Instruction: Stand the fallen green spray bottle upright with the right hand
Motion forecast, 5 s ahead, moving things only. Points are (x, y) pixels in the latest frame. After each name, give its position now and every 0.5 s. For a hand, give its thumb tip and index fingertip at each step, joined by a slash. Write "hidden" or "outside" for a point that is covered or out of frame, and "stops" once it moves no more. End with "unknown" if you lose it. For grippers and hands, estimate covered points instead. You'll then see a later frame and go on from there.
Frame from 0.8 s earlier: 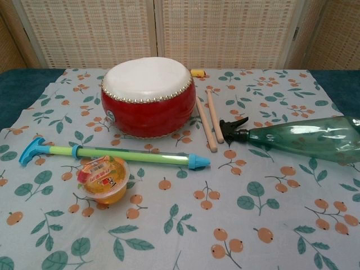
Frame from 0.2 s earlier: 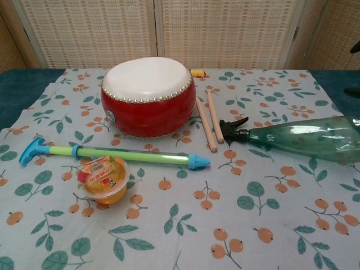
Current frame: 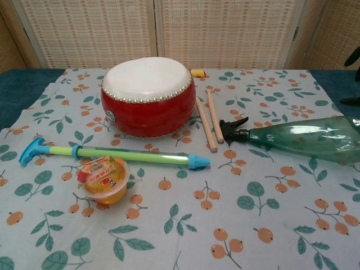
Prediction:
green spray bottle: (304, 138) (304, 138) (304, 138) (304, 138) (304, 141) (302, 142) (297, 114) (308, 71) (299, 79) (299, 78) (298, 89)
right robot hand: (341, 102)/(345, 65) (270, 127)/(269, 95) (259, 138)/(257, 106) (256, 147)/(254, 117) (256, 149)/(260, 126) (253, 145)/(262, 127) (252, 100)/(265, 79) (299, 35)/(328, 10) (310, 42)/(341, 23) (311, 40)/(340, 22) (302, 52)/(331, 28)

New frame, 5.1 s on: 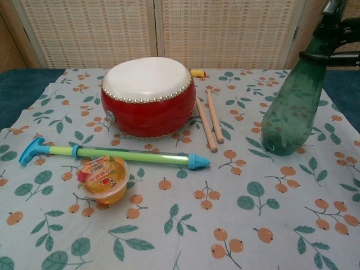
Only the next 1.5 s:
right robot hand: (300, 55)/(328, 29) (297, 63)/(326, 25) (300, 78)/(327, 29) (308, 94)/(330, 38)

